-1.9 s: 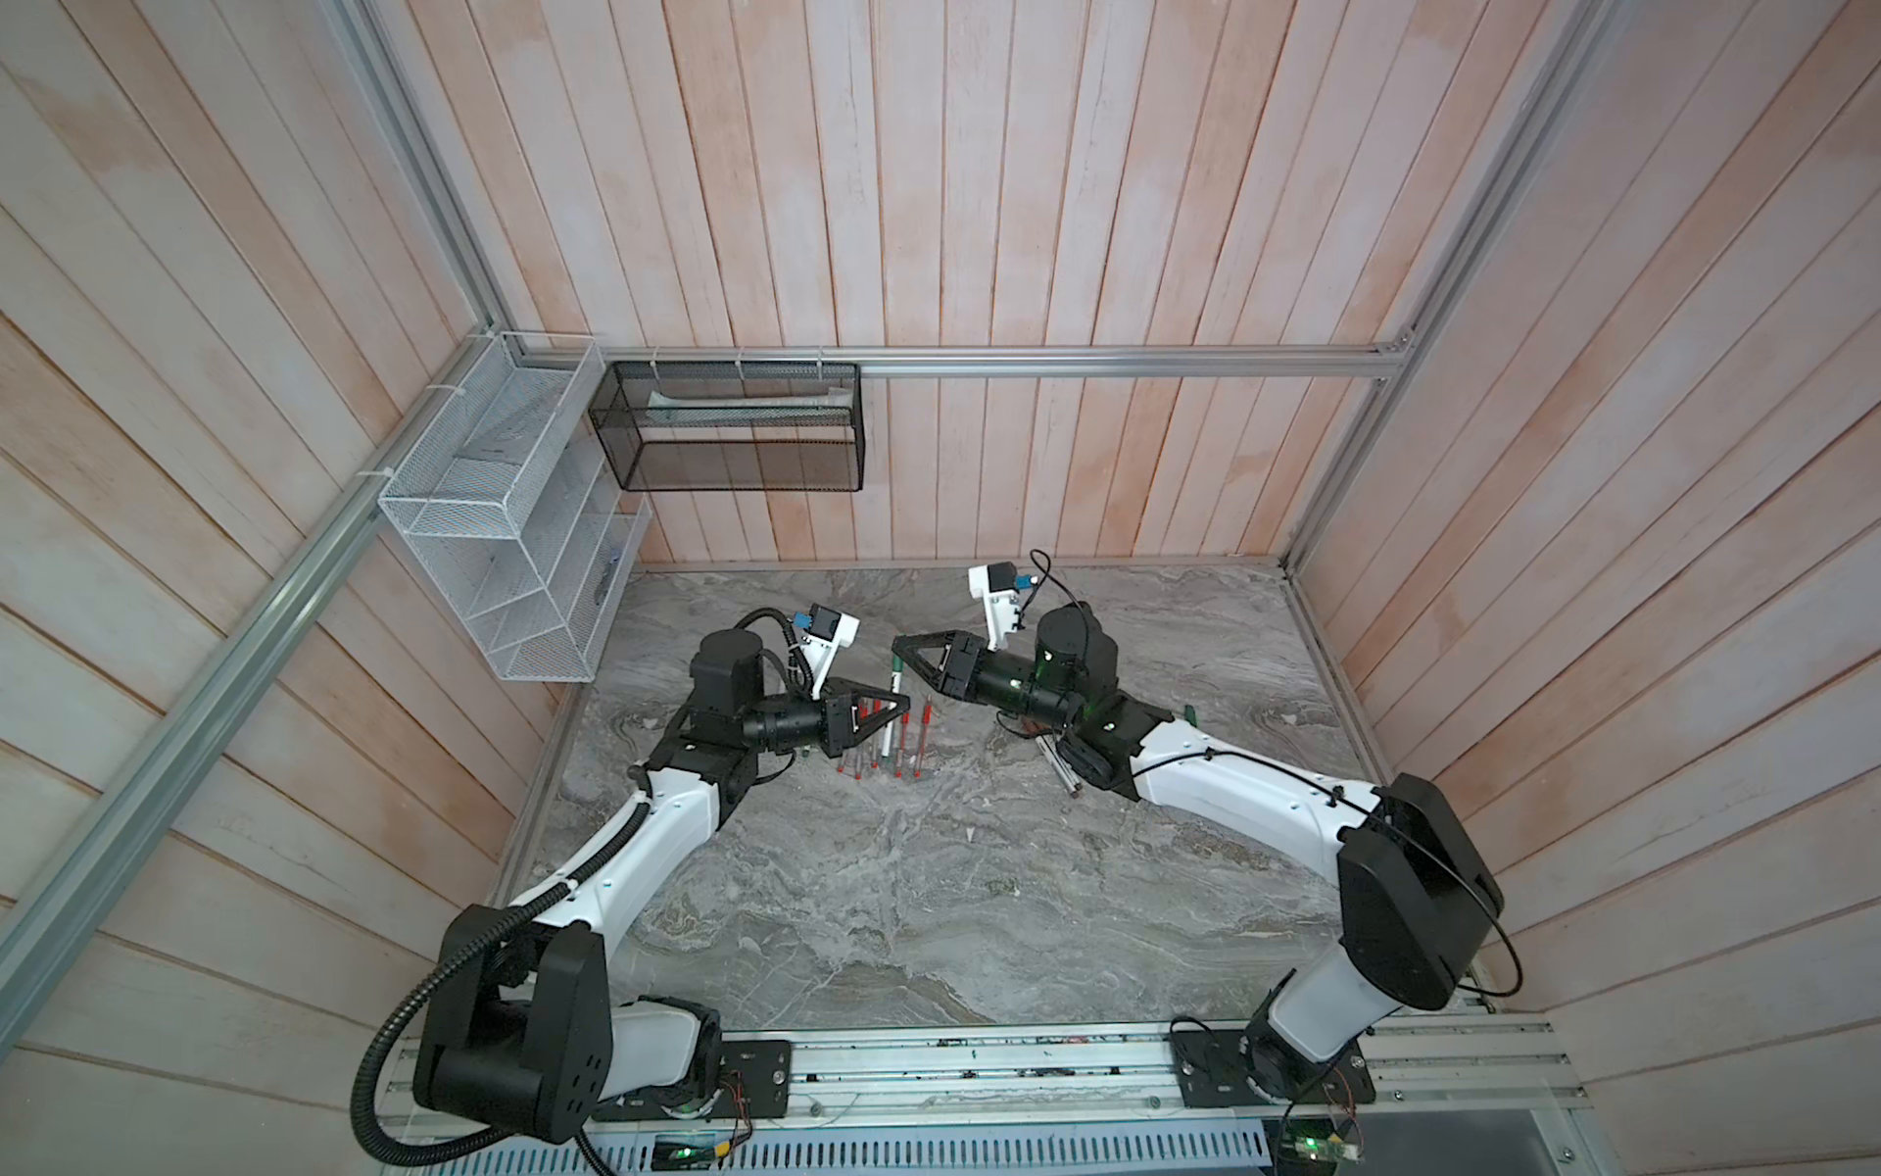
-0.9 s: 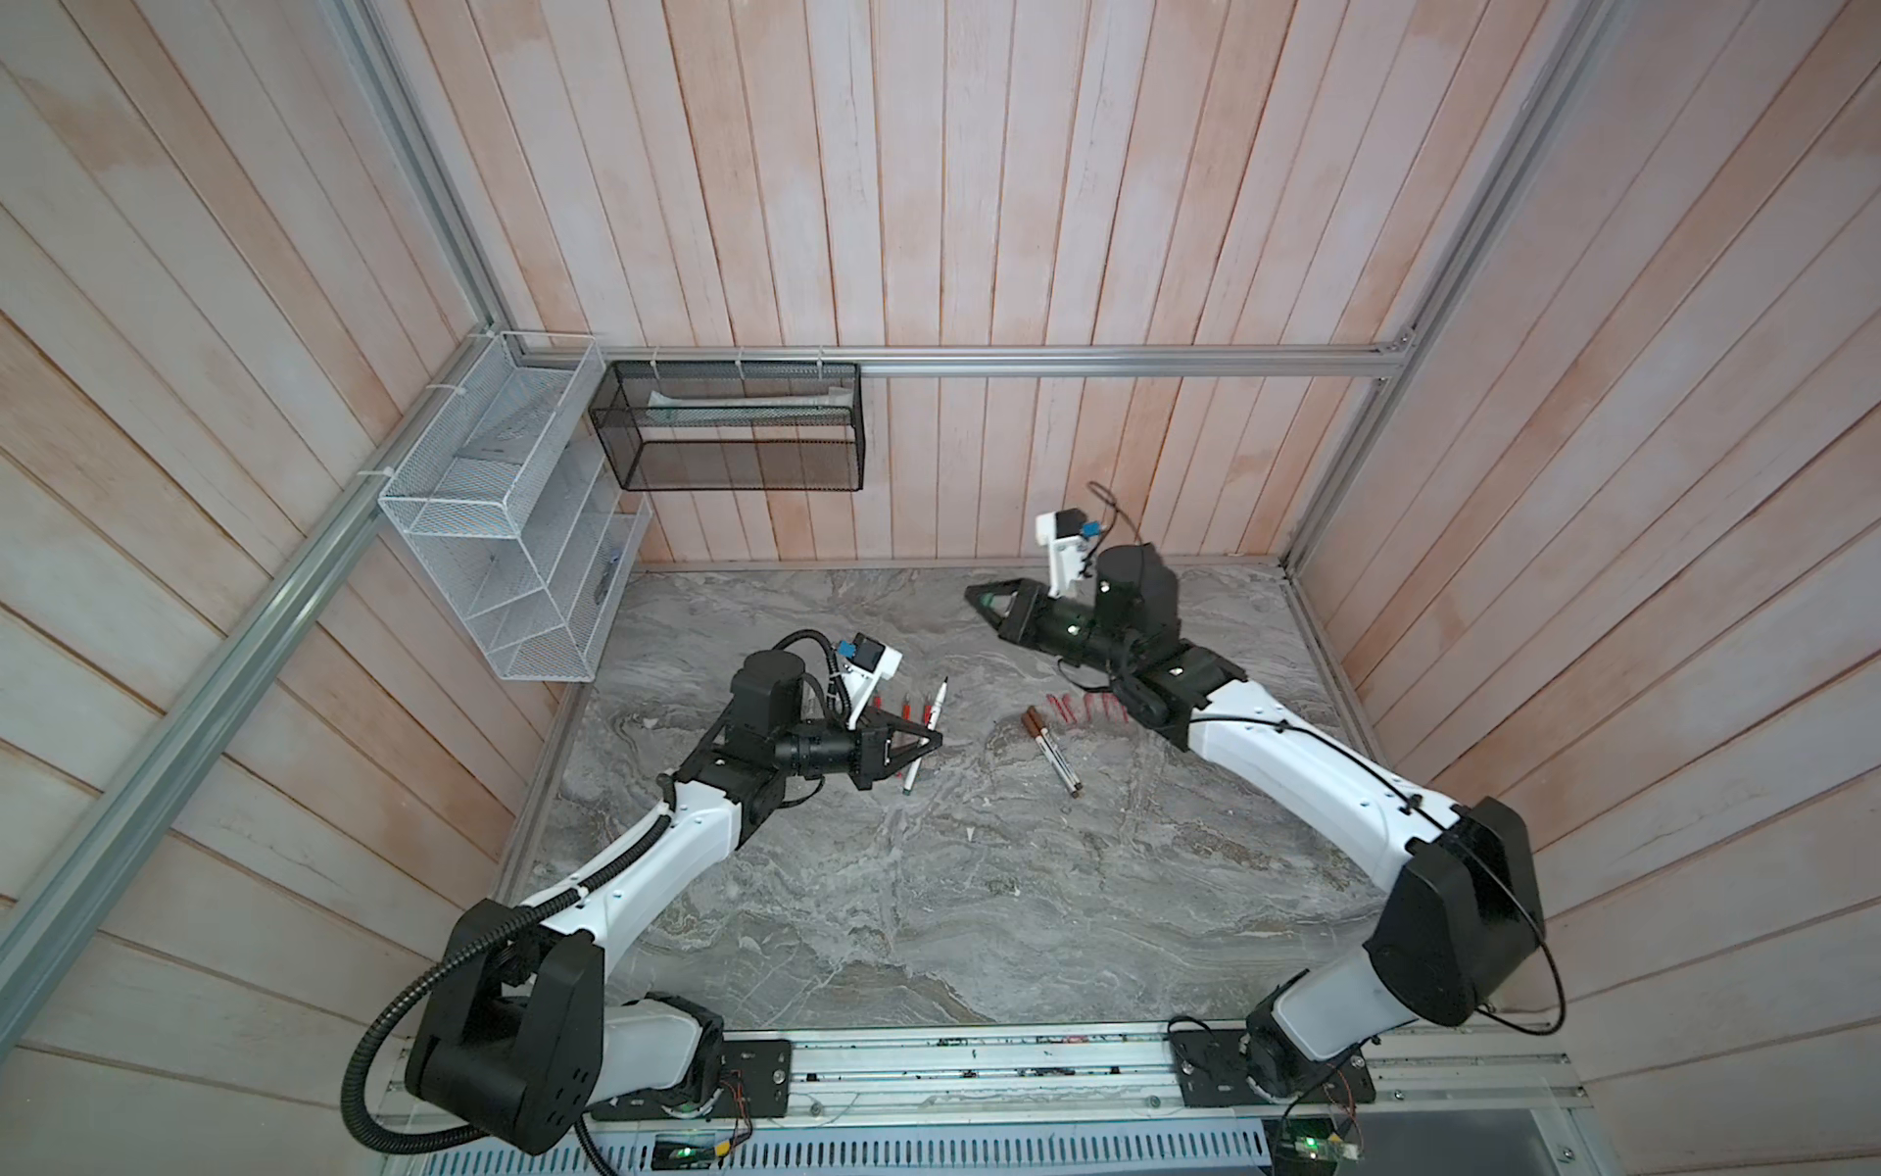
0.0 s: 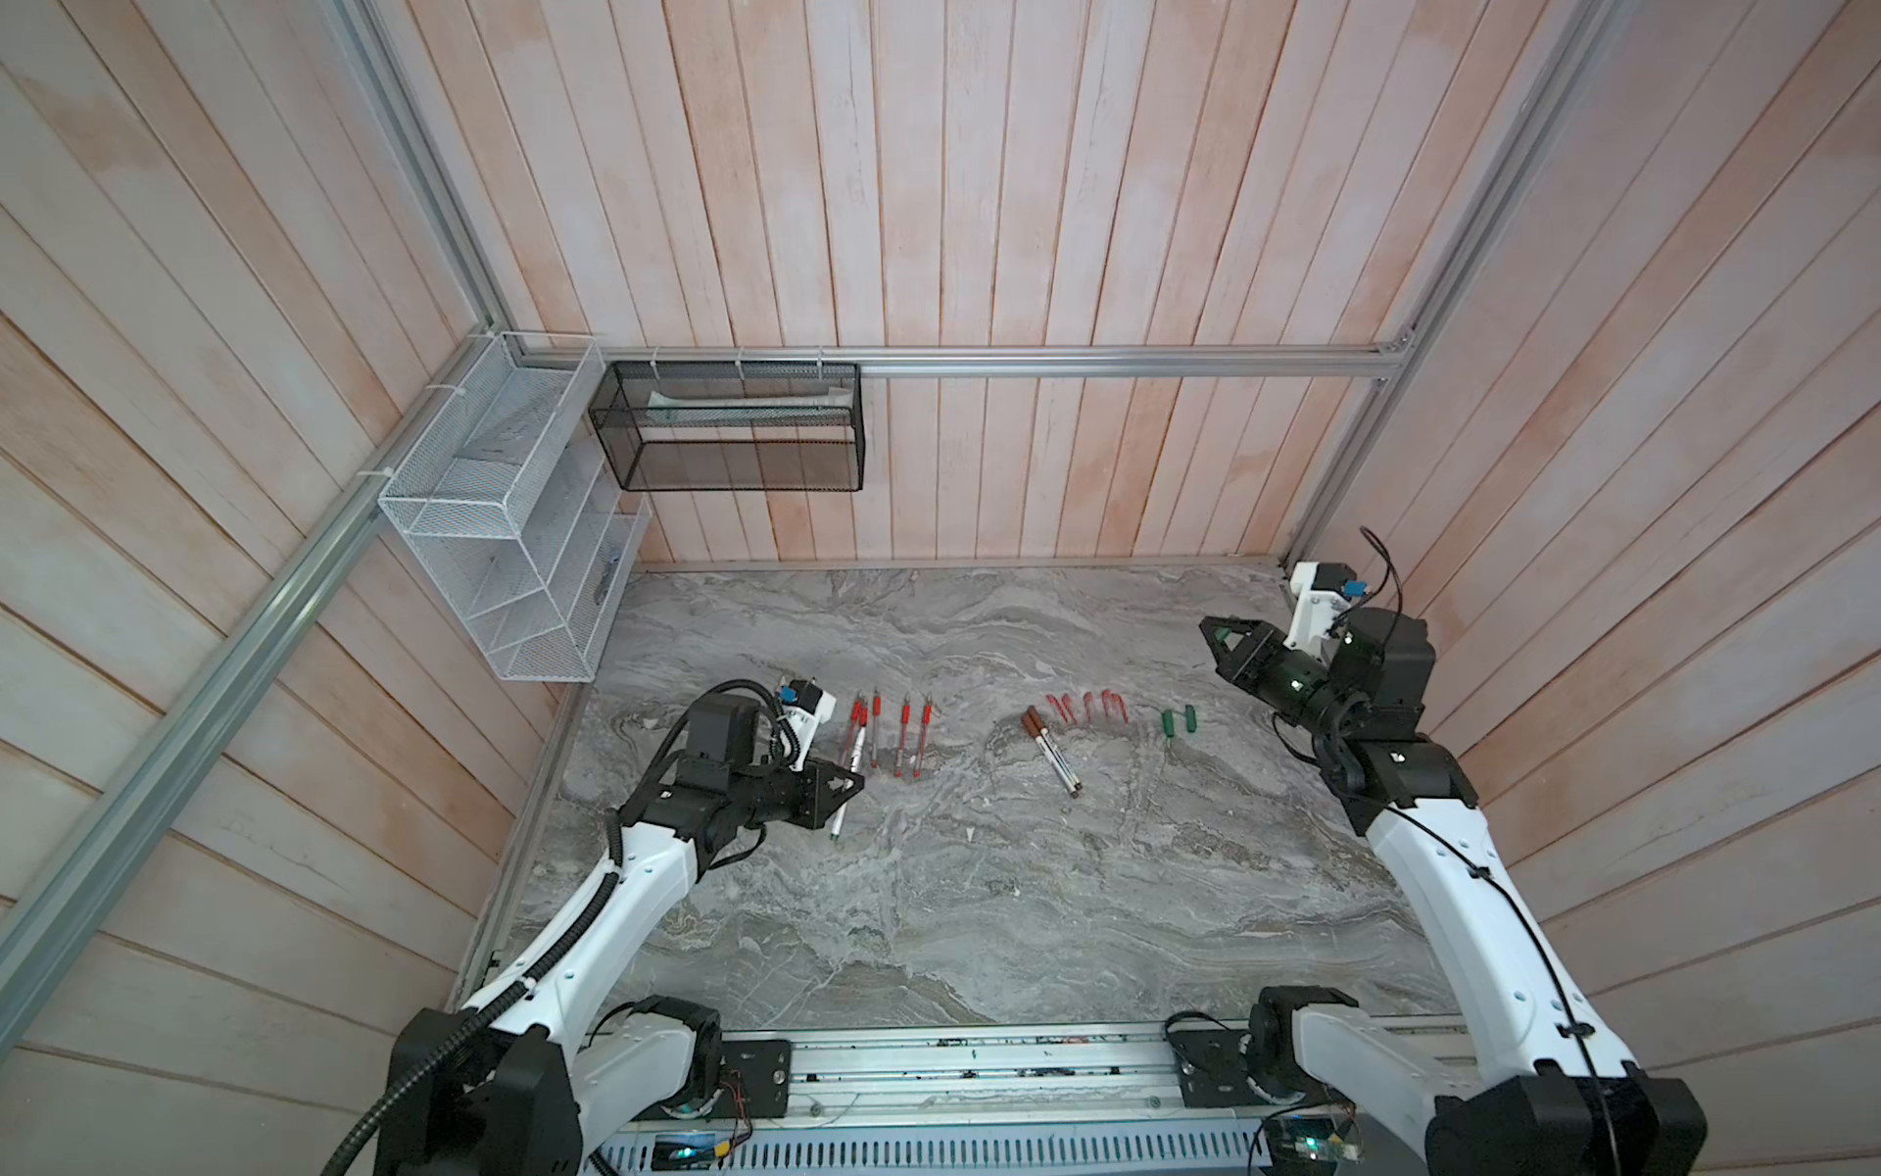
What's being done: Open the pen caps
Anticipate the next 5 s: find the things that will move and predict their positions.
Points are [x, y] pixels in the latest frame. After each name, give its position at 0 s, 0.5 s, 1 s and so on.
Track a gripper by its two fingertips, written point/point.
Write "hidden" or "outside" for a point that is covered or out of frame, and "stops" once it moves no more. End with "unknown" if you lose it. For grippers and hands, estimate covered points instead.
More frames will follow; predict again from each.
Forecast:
white marker with green end: [849, 782] [817, 823] [814, 838] [834, 833] [853, 828] [867, 824] stops
robot's left gripper: [856, 782]/[860, 783] [825, 824]/[830, 823] [819, 840]/[824, 838] [818, 832]/[827, 829] [811, 830]/[829, 823] [784, 796]/[815, 787] [707, 758]/[756, 741] [699, 757]/[750, 739] stops
robot's right gripper: [1205, 622]/[1209, 625] [1222, 676]/[1227, 679] [1242, 711]/[1248, 714] [1239, 718]/[1244, 720] [1229, 717]/[1235, 719] [1222, 720]/[1228, 723] [1213, 715]/[1226, 720] [1212, 699]/[1227, 705] [1092, 693]/[1109, 693] [1008, 717]/[1025, 715] [1017, 729]/[1036, 726]

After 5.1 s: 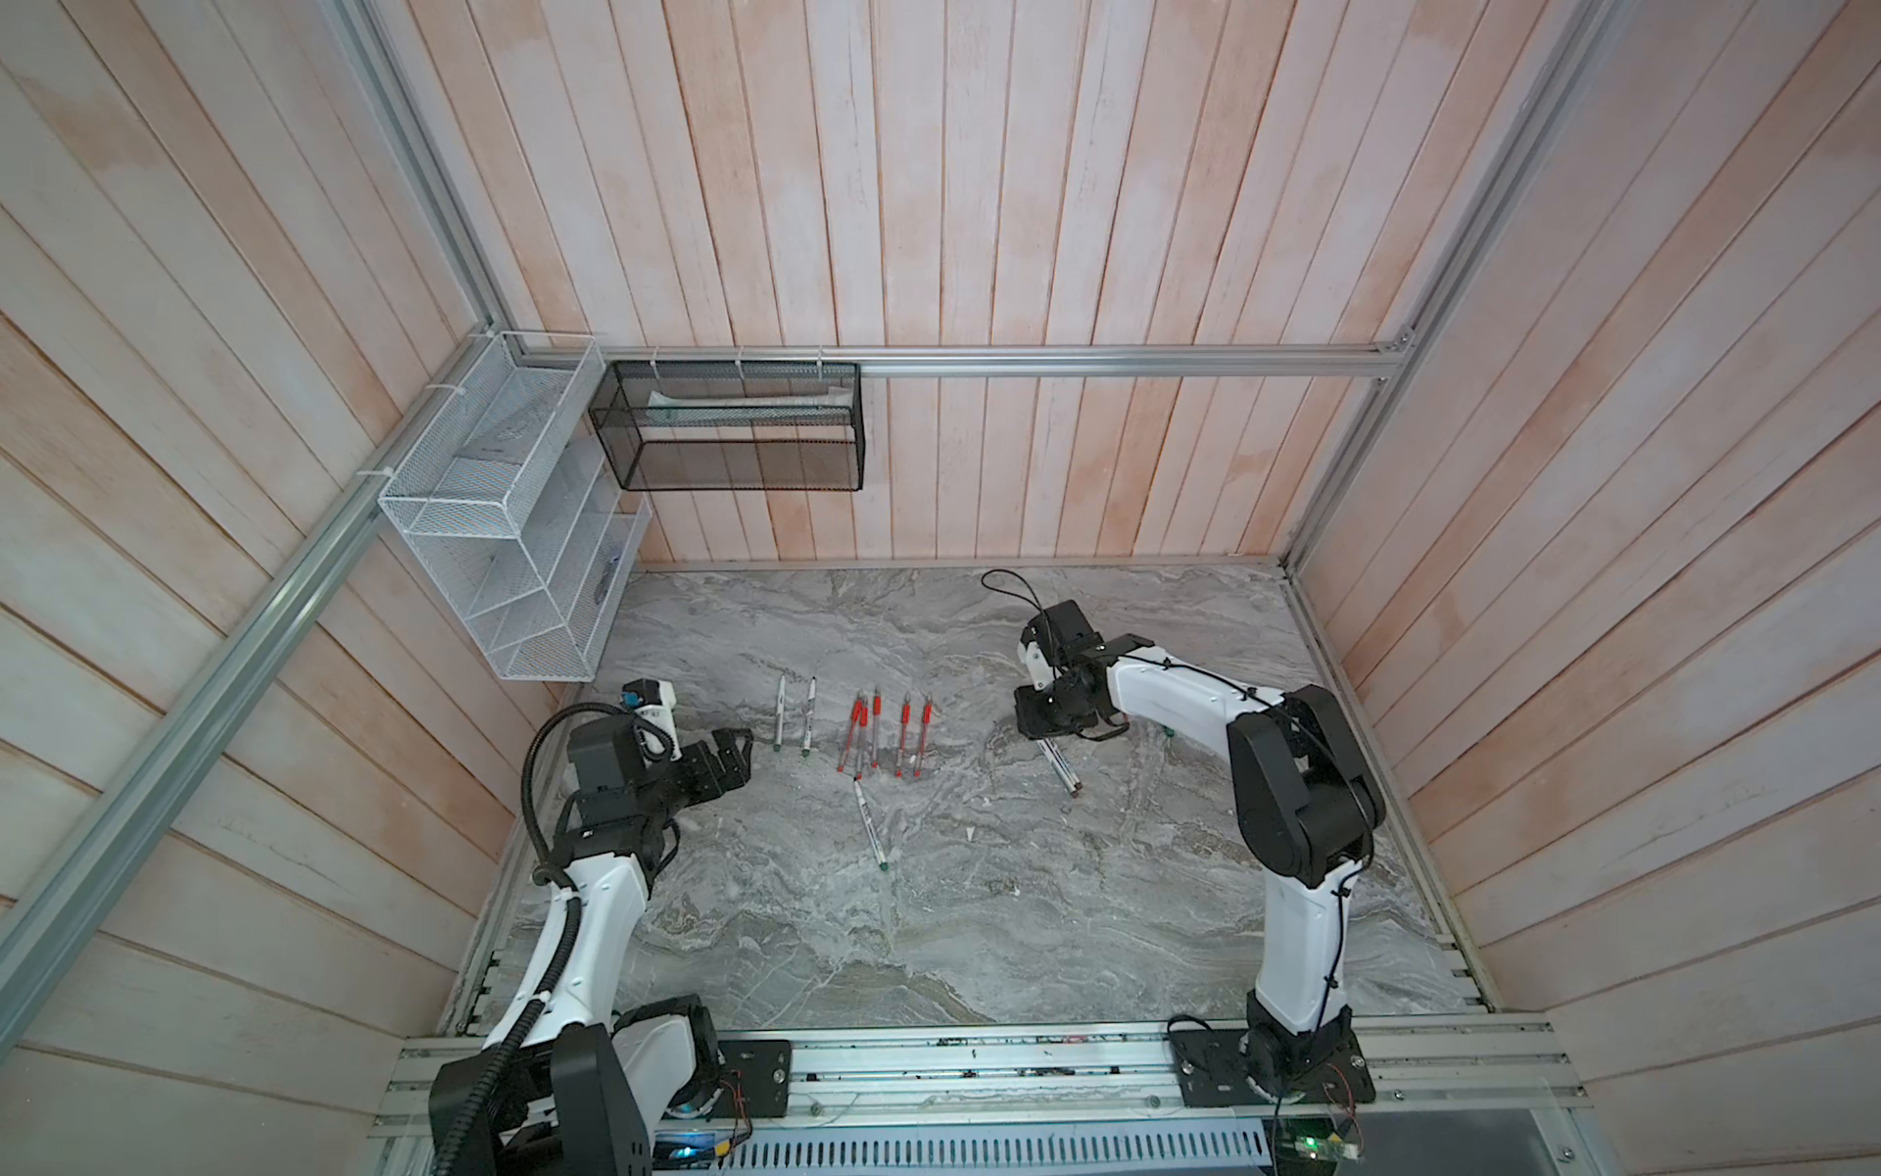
white marker with brown end: [1055, 761] [1055, 761] [1055, 761] [1046, 761] [1032, 727] [1010, 720] [979, 718] [958, 719] [943, 720] stops
brown pen cap: hidden hidden hidden hidden [1020, 673] [1010, 669] [987, 663] [966, 661] stops
robot's left gripper: [687, 755]/[749, 735] [688, 754]/[750, 735] [688, 753]/[750, 734] [695, 750]/[758, 734] [728, 669]/[791, 668] [794, 639]/[835, 632] [891, 676]/[913, 682] [928, 693]/[944, 699] [945, 701]/[949, 702] stops
robot's right gripper: [1019, 728]/[1037, 725] [1020, 734]/[1035, 731] [1022, 734]/[1035, 732] [1023, 729]/[1030, 728] [1011, 684]/[1017, 684] [1008, 672]/[1011, 674] [985, 665]/[987, 666] [957, 664]/[958, 665] [946, 666]/[948, 667] stops

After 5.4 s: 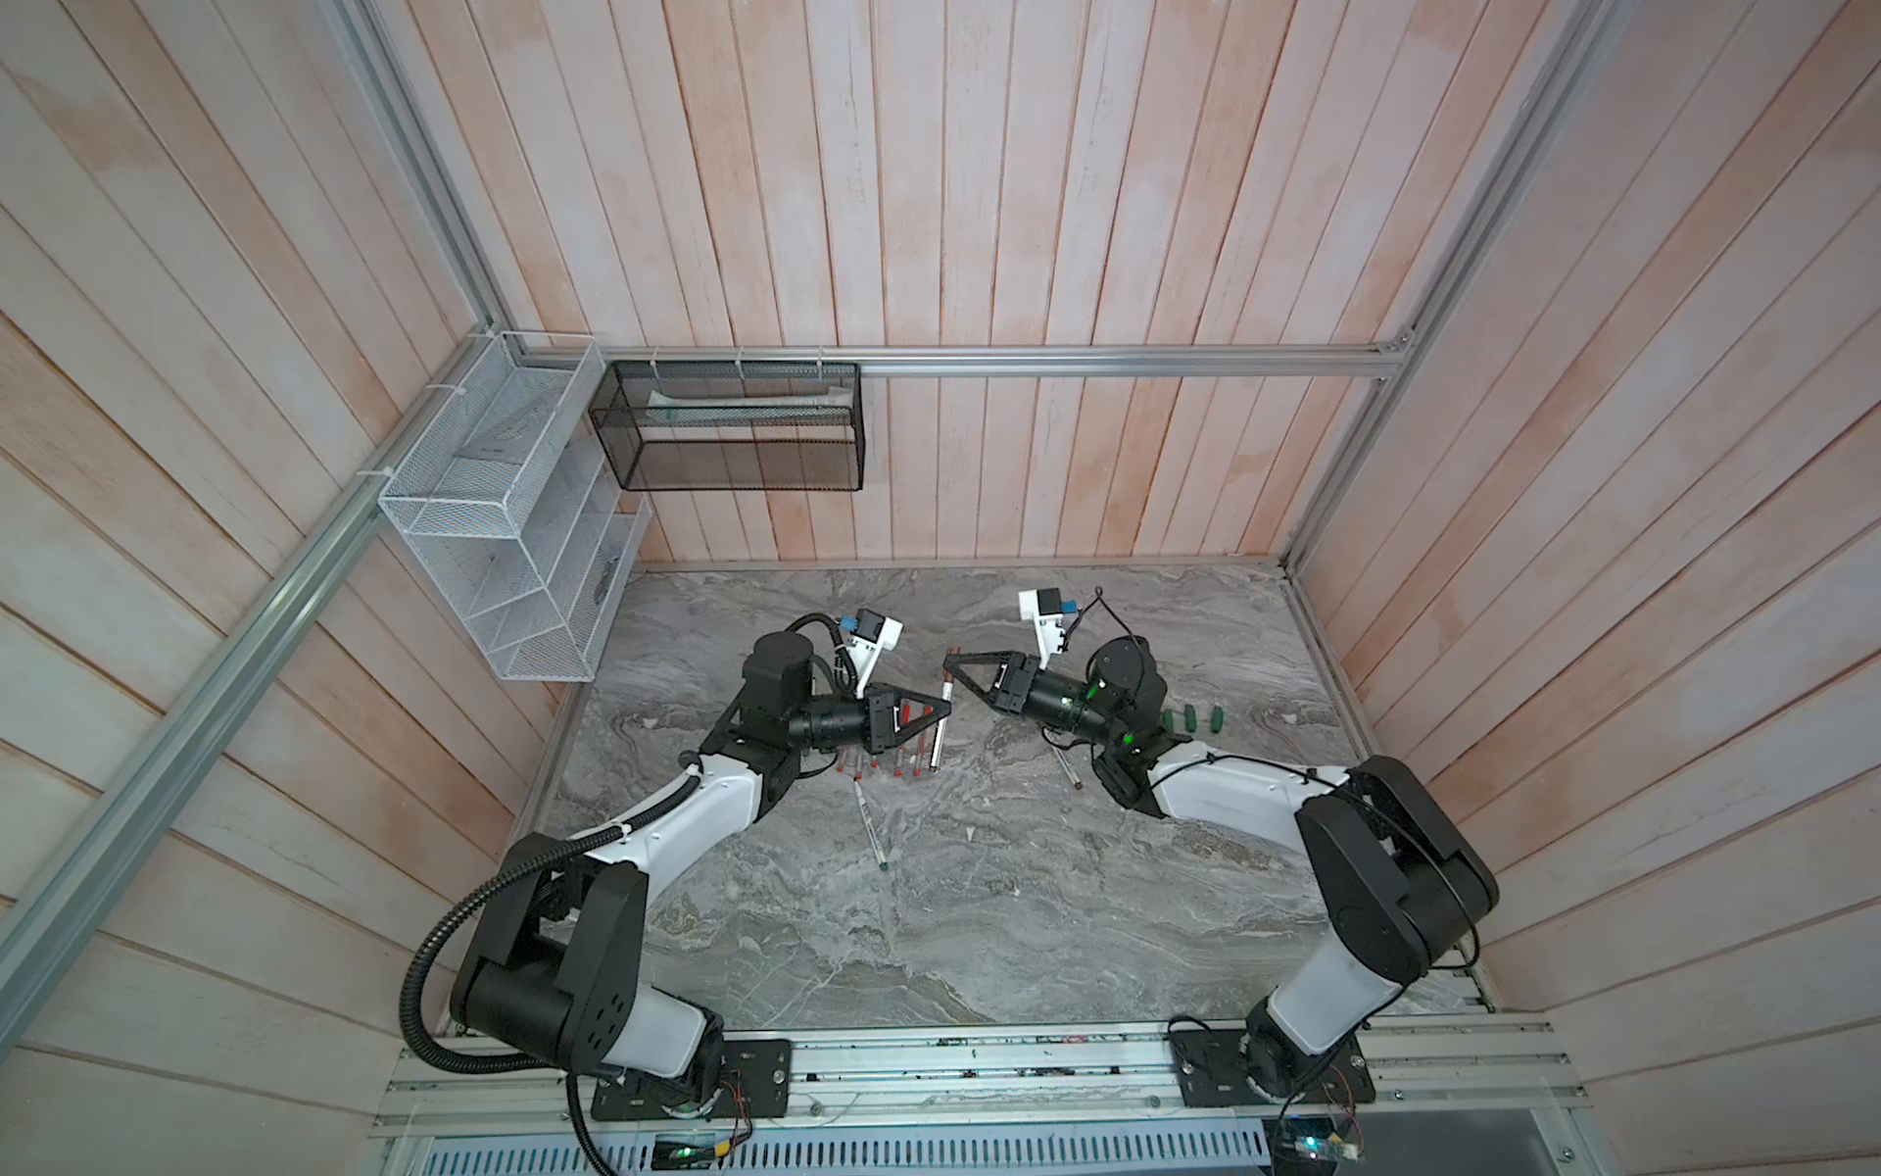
white marker with brown end: [940, 723] [958, 784] [926, 805] [882, 816] [838, 827] [820, 841] [822, 844] [836, 843] stops
brown pen cap: [952, 661] [1001, 605] hidden hidden hidden hidden hidden hidden hidden hidden hidden
robot's left gripper: [948, 710]/[950, 711] [967, 792]/[968, 793] [907, 752]/[910, 752] [854, 794]/[857, 793] [833, 819]/[836, 817] [820, 838]/[824, 837] [822, 839]/[826, 837] [810, 832]/[831, 823] [775, 772]/[811, 764] [723, 745]/[780, 735] [707, 744]/[768, 734]
robot's right gripper: [947, 660]/[948, 661] [1004, 584]/[1004, 585] [1073, 607]/[1075, 608] [1136, 657]/[1140, 659] [1160, 713]/[1165, 715] [1165, 749]/[1170, 751] [1170, 762]/[1176, 764] [1173, 763]/[1178, 765] [1175, 770]/[1181, 773] [1170, 792]/[1176, 795] [1172, 800]/[1178, 802]

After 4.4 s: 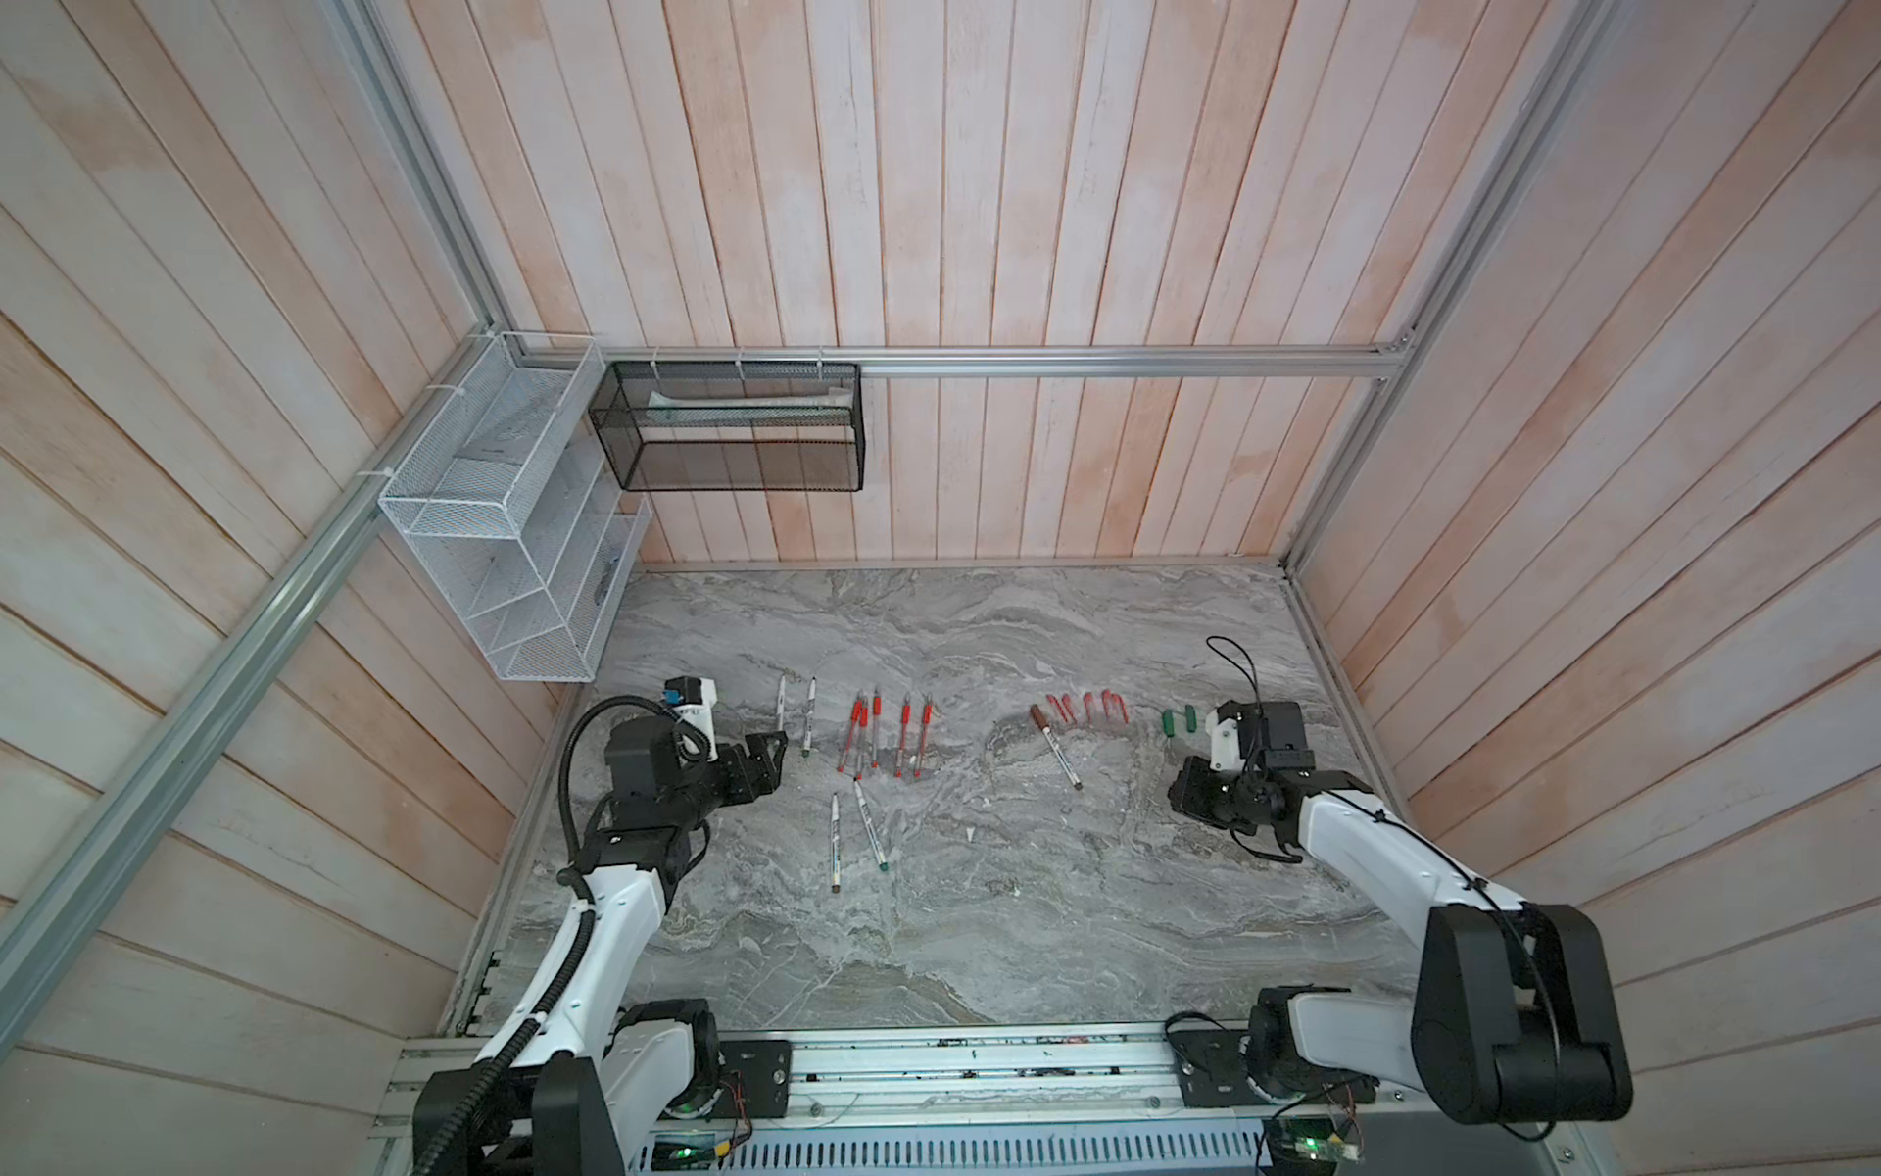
white marker with brown end: [1061, 756] [1061, 756] [1061, 756] [1061, 756] [1061, 756] [1061, 756] [1060, 756] [1053, 753] [1038, 738] [998, 724] [967, 716]
brown pen cap: [1038, 714] [1038, 714] [1038, 714] [1038, 714] [1038, 714] [1038, 714] [1038, 714] [1036, 711] [1027, 692] [1002, 670] [976, 657]
robot's left gripper: [731, 747]/[784, 737] [708, 744]/[769, 733] [706, 744]/[768, 734] [704, 741]/[766, 731] [704, 735]/[767, 726] [703, 733]/[766, 724] [701, 733]/[765, 724] [702, 732]/[765, 724] [723, 728]/[782, 721] [808, 734]/[842, 733] [901, 709]/[915, 713]
robot's right gripper: [1172, 793]/[1178, 795] [1172, 796]/[1178, 798] [1168, 799]/[1180, 802] [1166, 760]/[1186, 765] [1067, 709]/[1083, 709] [1037, 708]/[1050, 707] [1031, 720]/[1042, 718] [1031, 717]/[1037, 717] [1023, 683]/[1028, 683] [999, 670]/[1002, 671] [971, 661]/[973, 661]

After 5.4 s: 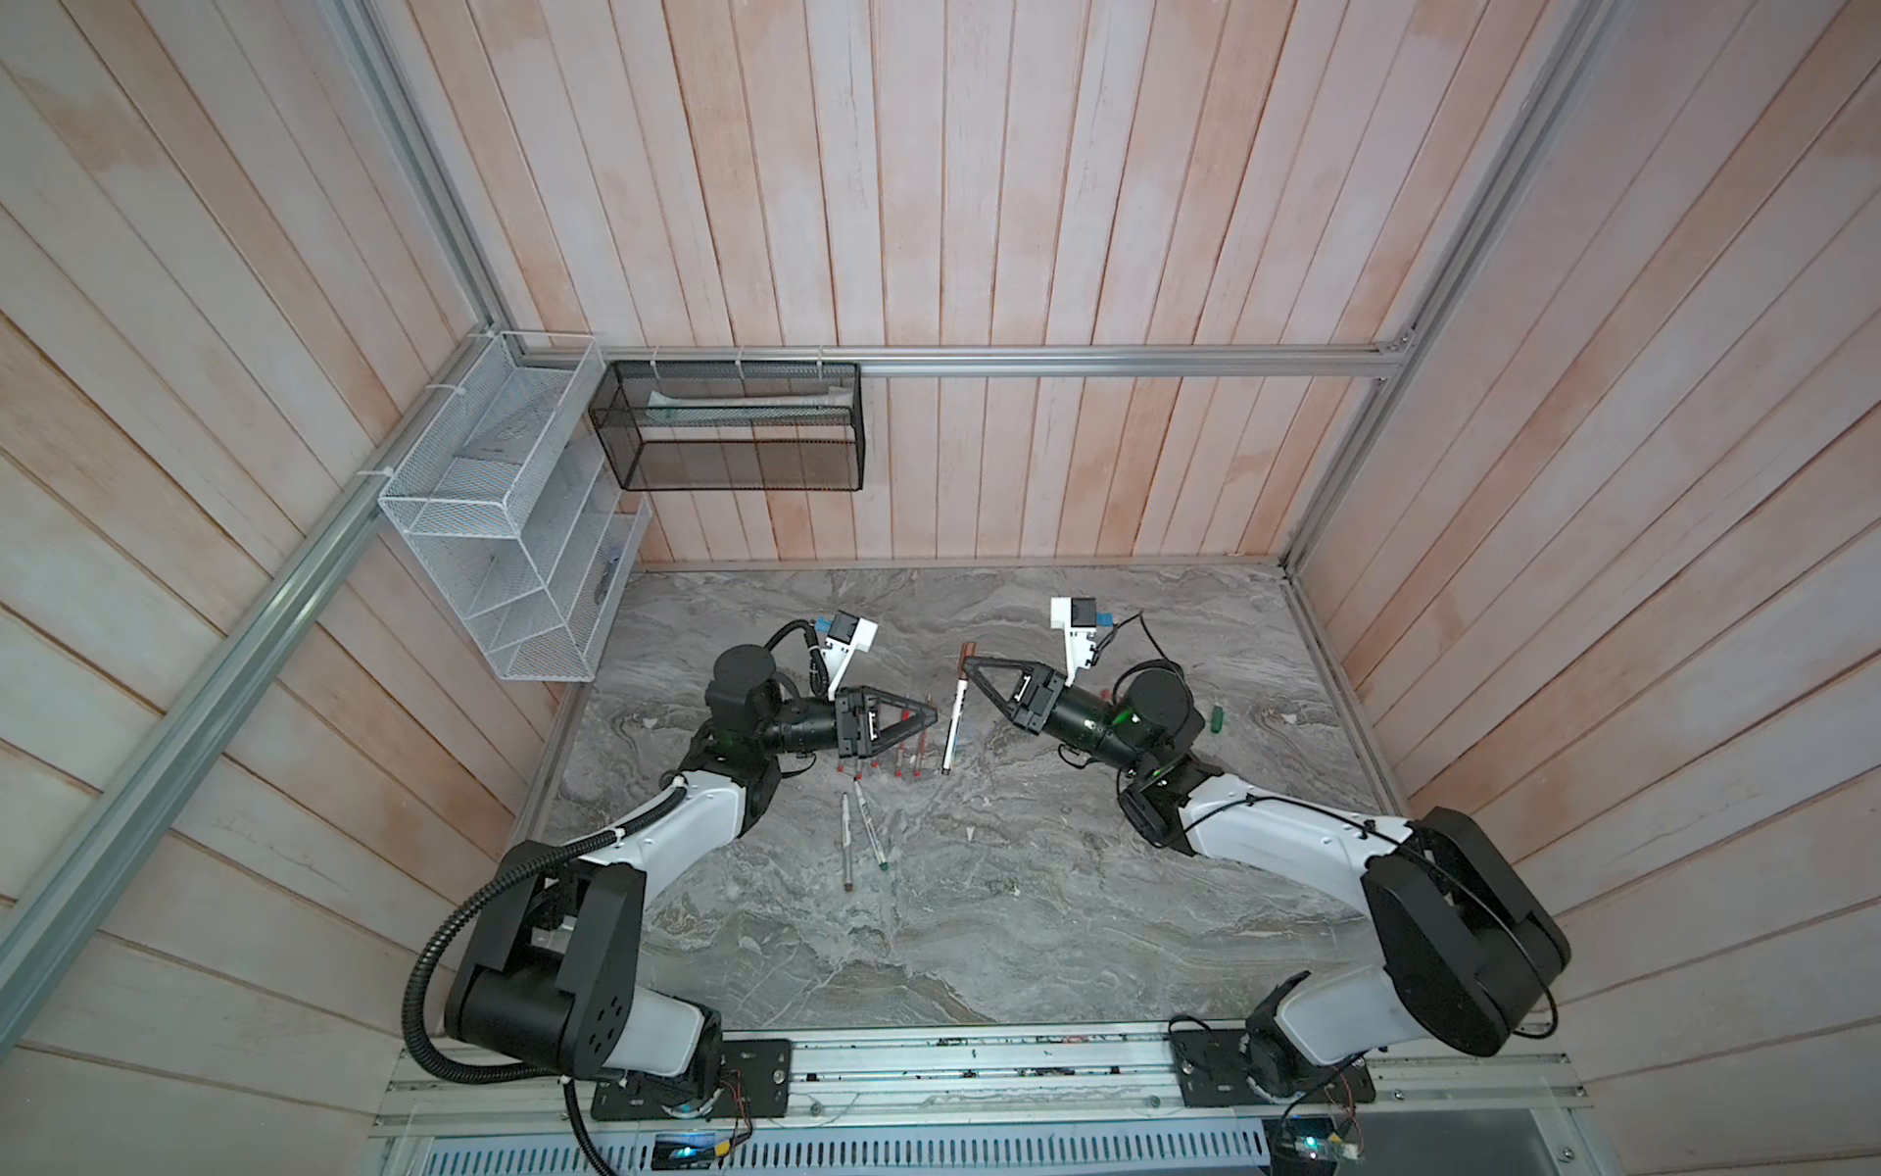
white marker with brown end: [955, 723] [951, 727] [947, 730] [948, 734] [949, 738] [954, 774] [928, 761] [848, 737] [815, 774] [821, 805] [826, 827]
brown pen cap: [967, 661] [958, 665] [955, 668] [955, 669] [955, 670] [1021, 600] [1044, 602] [1078, 624] [1113, 664] [1128, 697] [1142, 724]
robot's left gripper: [929, 710]/[936, 716] [949, 721]/[952, 725] [954, 721]/[955, 722] [954, 728]/[955, 729] [957, 731]/[958, 732] [968, 796]/[970, 798] [947, 777]/[949, 778] [839, 723]/[843, 724] [814, 785]/[818, 784] [818, 809]/[822, 807] [827, 832]/[832, 831]
robot's right gripper: [964, 663]/[965, 663] [955, 667]/[956, 667] [954, 668]/[955, 668] [949, 669]/[951, 670] [953, 668]/[954, 668] [1016, 585]/[1017, 586] [1041, 597]/[1042, 597] [1070, 624]/[1073, 625] [1112, 664]/[1116, 665] [1123, 694]/[1127, 696] [1138, 717]/[1143, 719]

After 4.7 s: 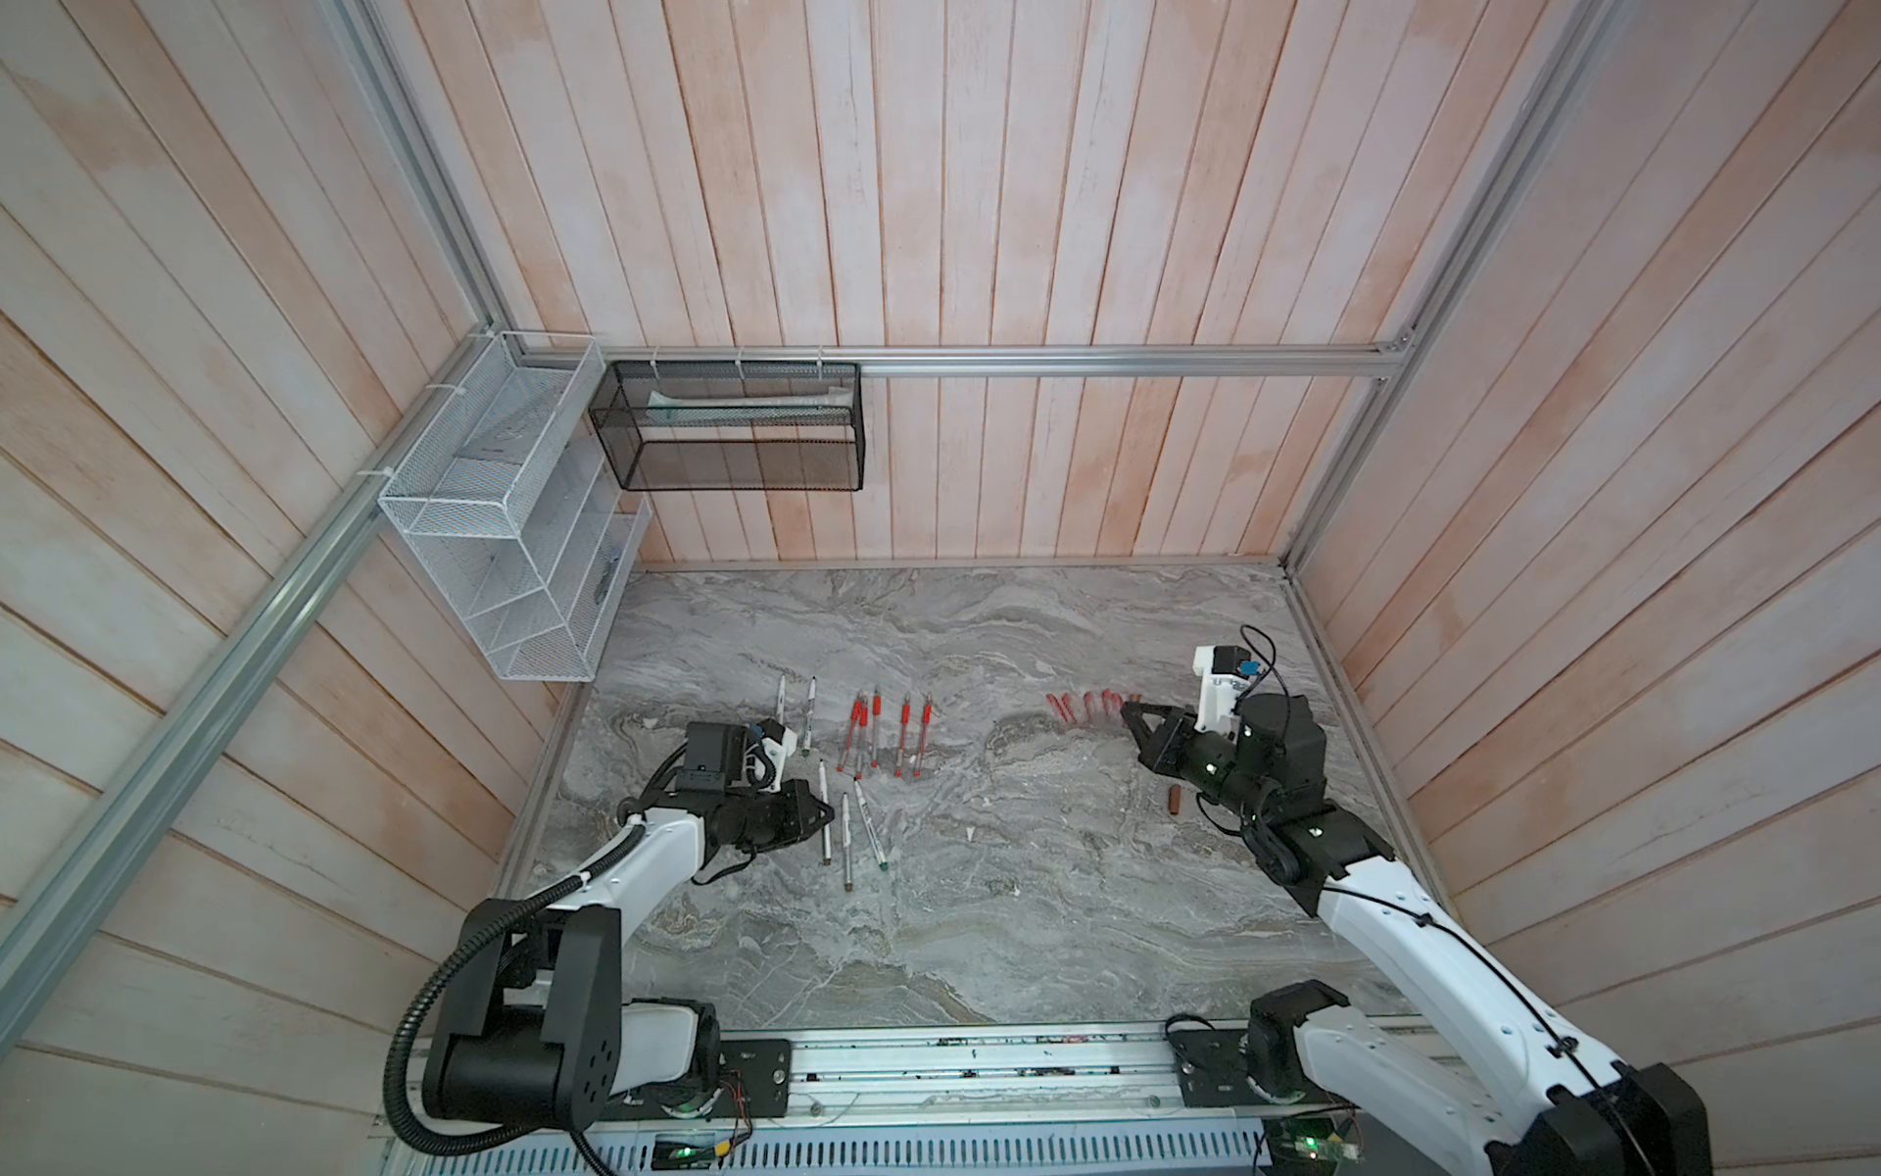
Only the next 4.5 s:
brown pen cap: [1132, 709] [1149, 735] hidden hidden hidden hidden hidden [1152, 797] stops
robot's left gripper: [826, 817]/[831, 815] [826, 835]/[831, 833] [817, 831]/[829, 827] [780, 782]/[811, 777] [735, 755]/[786, 752] [729, 756]/[785, 753] [718, 755]/[782, 752] [703, 683]/[773, 692] [713, 708]/[781, 724] [709, 707]/[777, 720]
robot's right gripper: [1126, 707]/[1131, 708] [1146, 731]/[1151, 733] [1154, 769]/[1159, 772] [1160, 782]/[1165, 784] [1150, 796]/[1156, 798] [1148, 796]/[1155, 798] [1151, 778]/[1166, 783] [1178, 684]/[1224, 694] [1200, 710]/[1275, 718] [1215, 713]/[1290, 725]

